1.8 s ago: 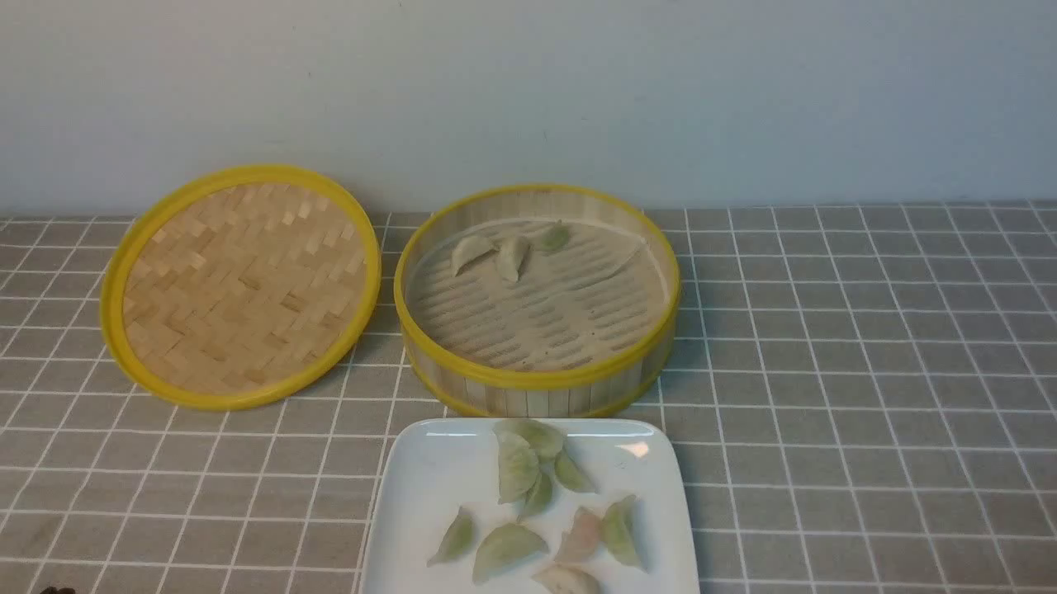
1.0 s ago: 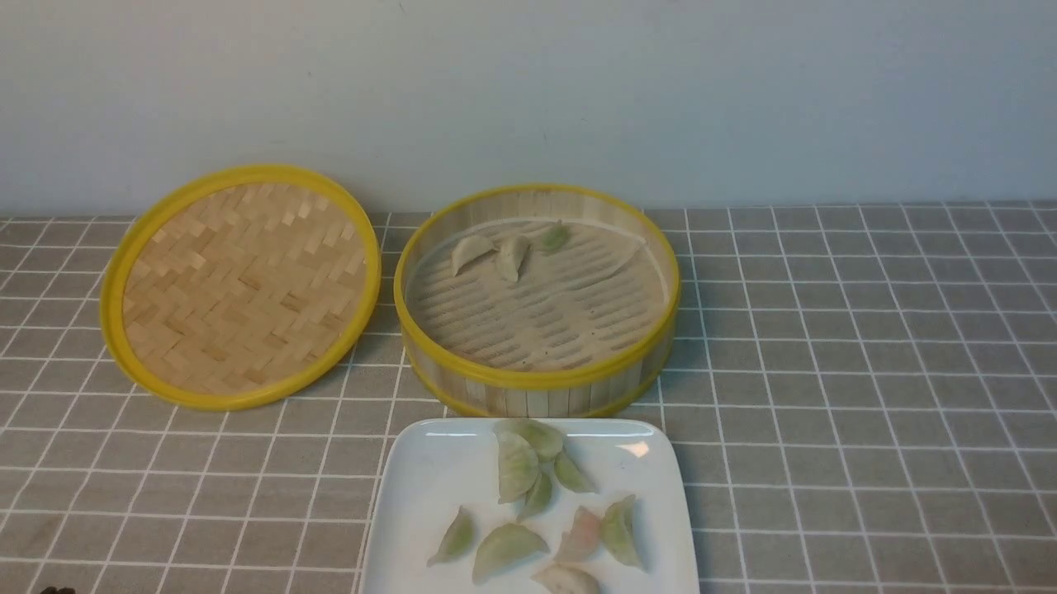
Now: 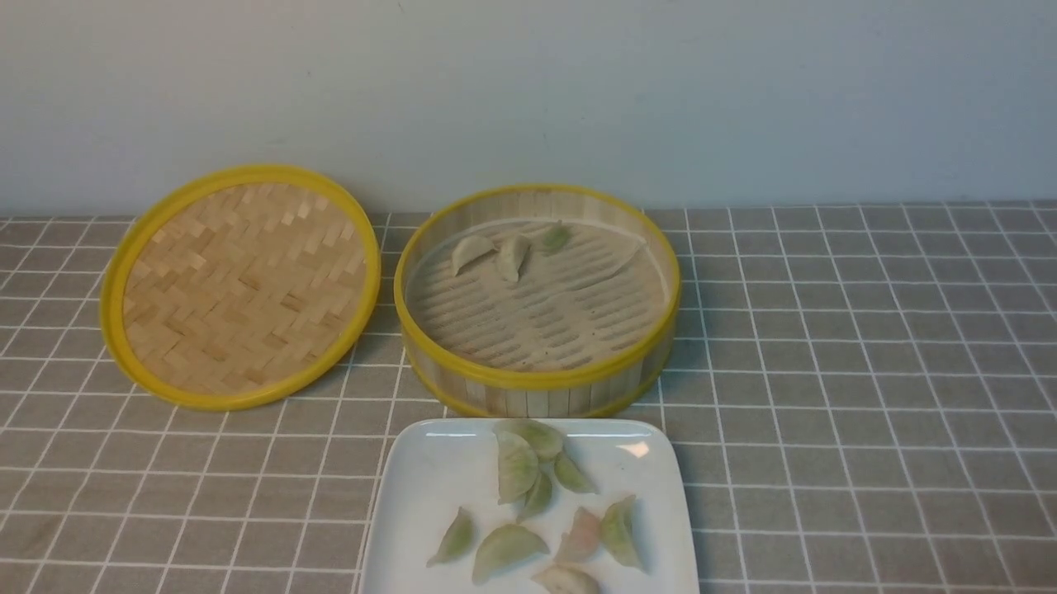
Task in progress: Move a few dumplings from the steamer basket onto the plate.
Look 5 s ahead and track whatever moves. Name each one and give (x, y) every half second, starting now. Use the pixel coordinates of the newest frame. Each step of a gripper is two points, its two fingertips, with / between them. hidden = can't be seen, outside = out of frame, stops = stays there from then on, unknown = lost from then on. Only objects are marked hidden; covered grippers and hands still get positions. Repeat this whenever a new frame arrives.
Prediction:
white dumpling: (472, 252) (472, 252) (472, 252) (472, 252) (472, 252) (469, 254) (464, 260) (472, 112) (452, 289) hidden (439, 462)
robot's left gripper: outside (68, 236)/(68, 236) (342, 247)/(342, 247) (457, 225)/(457, 225) (469, 234)/(475, 237) (453, 233)/(483, 248) (464, 249)/(485, 260) (467, 77)/(491, 85) (422, 244)/(451, 253) (469, 454)/(492, 470) (471, 428)/(525, 452)

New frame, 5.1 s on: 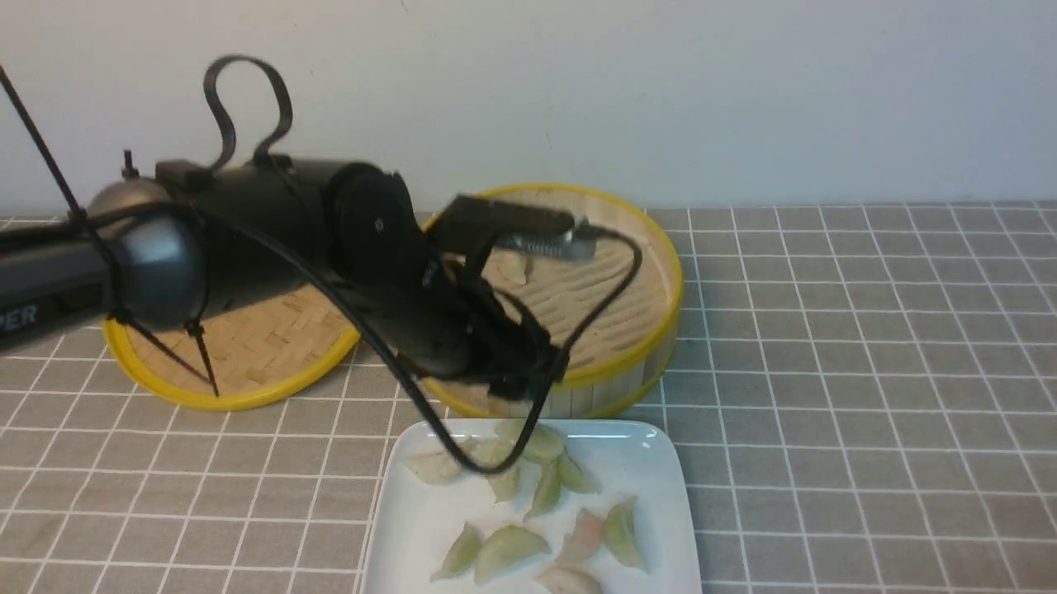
pale dumpling: (515, 261) (515, 261) (512, 261) (476, 168) (415, 446) hidden hidden hidden hidden hidden hidden
robot's left gripper: (483, 377)/(537, 392) (509, 226)/(546, 231) (499, 253)/(530, 261) (472, 148)/(497, 157) (415, 326)/(444, 334) outside (444, 581)/outside (483, 235)/(487, 237) (506, 207)/(510, 208) (533, 226)/(562, 243) (540, 236)/(548, 242)

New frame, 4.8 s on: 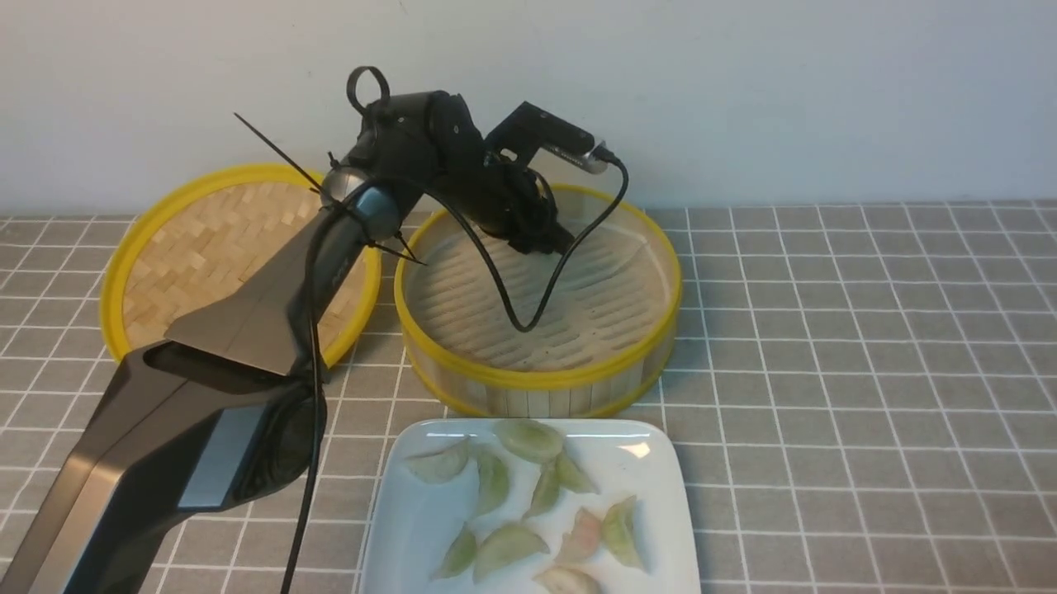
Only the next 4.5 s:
robot's left gripper: (539, 235)/(551, 243) (531, 137)/(541, 143) (481, 293)/(494, 300) (503, 567)/(517, 584) (537, 541)/(573, 572) (460, 256)/(460, 256) outside outside outside outside

